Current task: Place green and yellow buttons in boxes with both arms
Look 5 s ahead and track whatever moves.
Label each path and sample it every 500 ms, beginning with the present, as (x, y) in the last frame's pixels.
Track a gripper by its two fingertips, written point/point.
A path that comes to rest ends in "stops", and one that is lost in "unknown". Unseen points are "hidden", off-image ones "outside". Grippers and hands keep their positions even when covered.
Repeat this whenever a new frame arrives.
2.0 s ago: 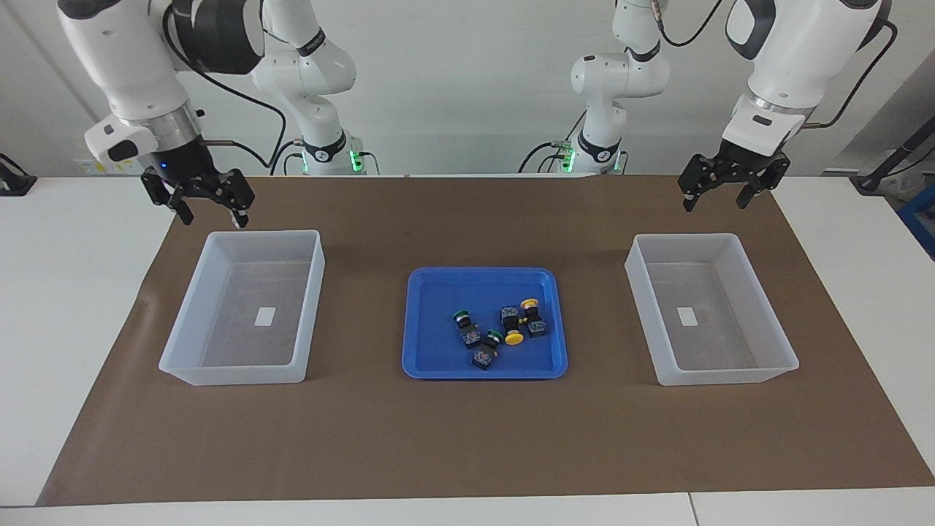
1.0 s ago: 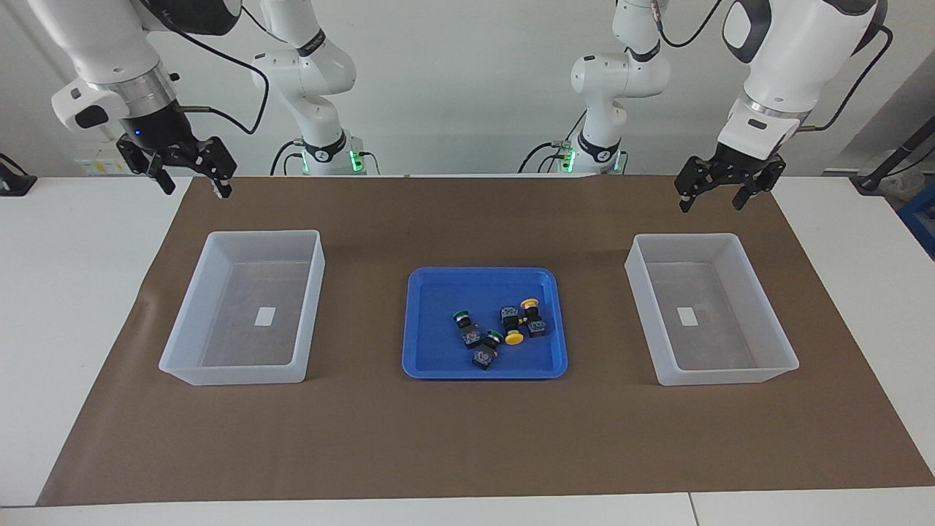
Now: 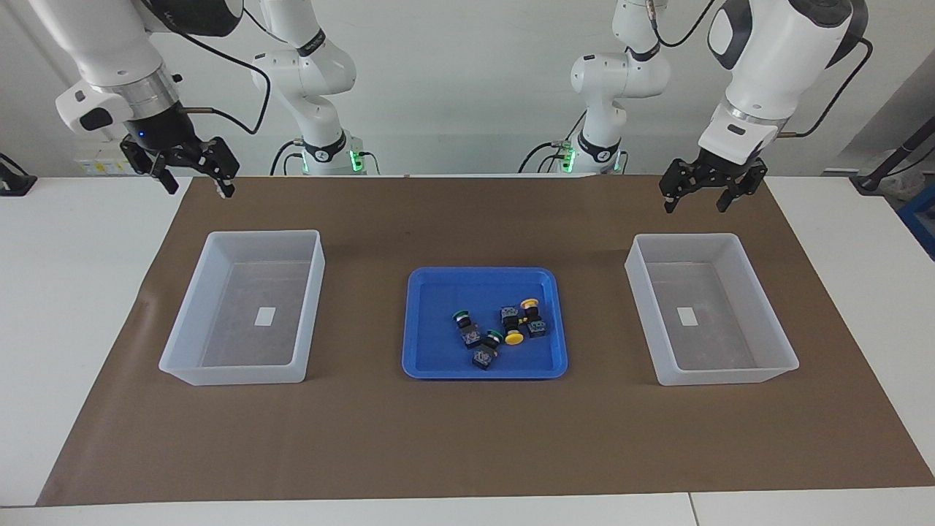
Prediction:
yellow button: (533, 317) (533, 317) (533, 317) (533, 317) (533, 317) (533, 317) (535, 317) (550, 314) (659, 302) (734, 304) (709, 315)
robot's left gripper: (670, 210)/(719, 208) (599, 241)/(644, 239) (559, 293)/(600, 289) (520, 325)/(557, 319) (523, 330)/(554, 326) (527, 332)/(543, 330) (527, 332)/(543, 330) (545, 329)/(562, 325) (657, 320)/(674, 313) (734, 318)/(752, 315) (704, 328)/(721, 327)
robot's right gripper: (176, 190)/(228, 193) (178, 190)/(230, 193) (179, 190)/(231, 193) (179, 190)/(231, 193) (179, 190)/(231, 193) (179, 190)/(231, 193) (179, 190)/(231, 193) (179, 190)/(231, 193) (179, 189)/(231, 192) (187, 193)/(241, 193) (289, 234)/(341, 227)

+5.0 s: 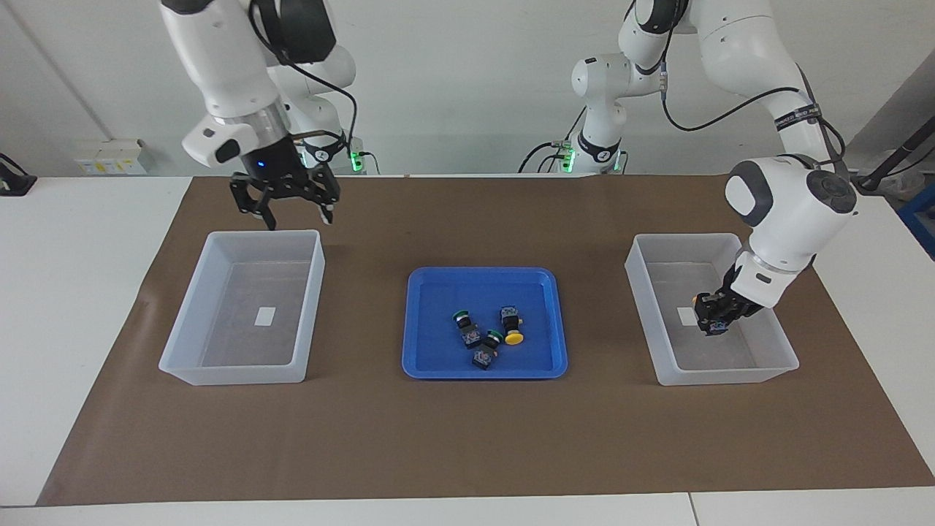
yellow button: (710, 314) (699, 323) (688, 329) stops
green button: (467, 329) (467, 329) (467, 329) (467, 329) (464, 323) (392, 299) (289, 297) (250, 313) (254, 323) stops
robot's left gripper: (705, 328)/(722, 326) (694, 337)/(711, 336) (681, 345)/(697, 344) (678, 345)/(704, 344) (700, 338)/(740, 338) (695, 324)/(737, 326) (616, 325)/(656, 323) (540, 328)/(571, 324) (515, 323)/(544, 320) (505, 322)/(532, 319) (498, 320)/(521, 318)
robot's right gripper: (277, 228)/(330, 222) (409, 303)/(453, 290) (447, 334)/(483, 319) (451, 334)/(475, 323) (457, 328)/(469, 322) (392, 288)/(407, 283) (256, 291)/(271, 287) (245, 306)/(259, 303) (233, 315)/(267, 308) (200, 301)/(247, 291) (182, 257)/(232, 253)

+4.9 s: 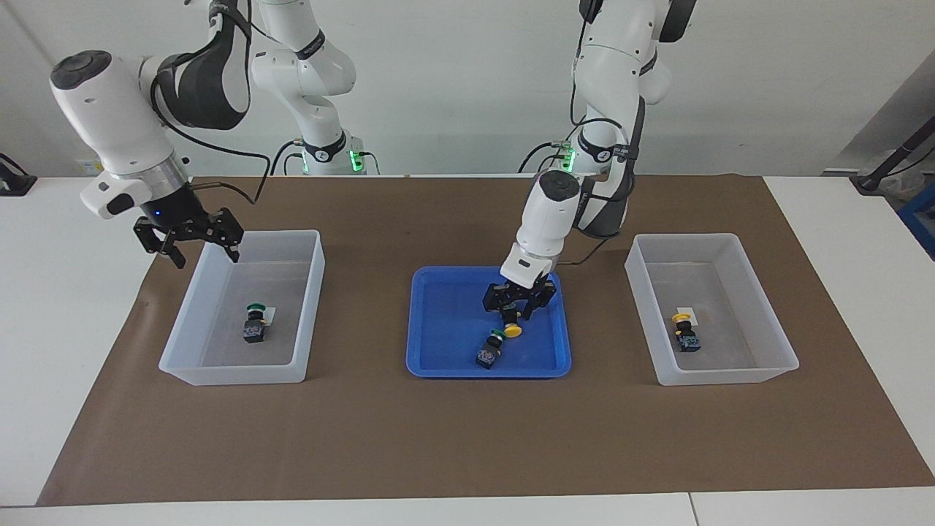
yellow button: (510, 320) (508, 317) (522, 324) (604, 329) (715, 327) (729, 328) (730, 332) (723, 338) stops
green button: (489, 349) (489, 349) (489, 349) (489, 349) (489, 349) (489, 349) (489, 349) (489, 349) (486, 347) (449, 330) (348, 302)
robot's left gripper: (501, 321)/(524, 319) (498, 319)/(514, 318) (506, 324)/(523, 323) (586, 333)/(603, 327) (711, 326)/(729, 323) (719, 328)/(737, 326) (719, 332)/(737, 331) (714, 338)/(731, 337) (705, 338)/(738, 336) (725, 301)/(770, 302) (697, 247)/(749, 249)
robot's right gripper: (184, 265)/(234, 260) (177, 222)/(231, 222) (166, 197)/(223, 199) (207, 207)/(262, 210) (348, 282)/(394, 288) (443, 311)/(485, 319) (472, 334)/(512, 341) (475, 339)/(513, 344) (482, 342)/(503, 345) (464, 327)/(481, 330) (334, 285)/(351, 287)

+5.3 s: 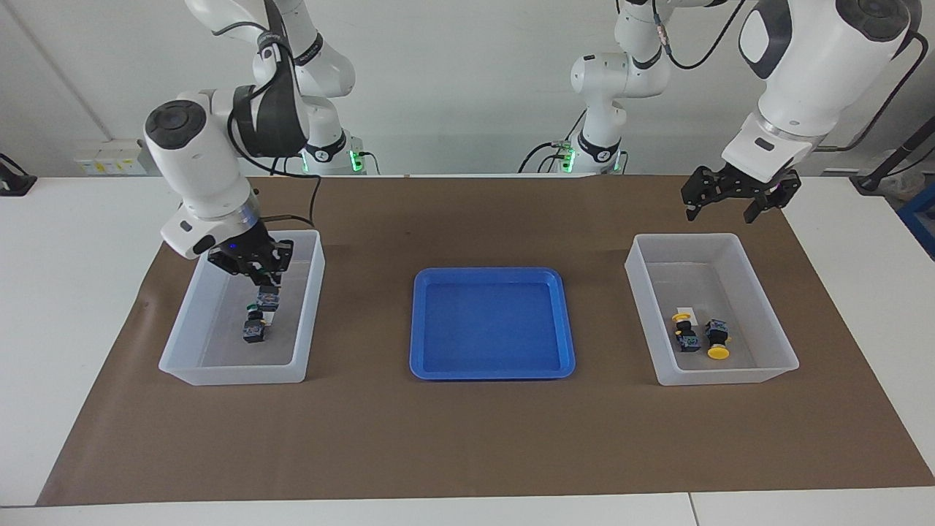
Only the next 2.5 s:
robot's left gripper: (693, 217)/(747, 219) (682, 233)/(731, 233) (683, 231)/(733, 231) stops
robot's right gripper: (261, 281)/(278, 280) (262, 296)/(276, 294) (234, 294)/(279, 293) (191, 243)/(245, 244) (151, 180)/(207, 185) (155, 173)/(210, 178)

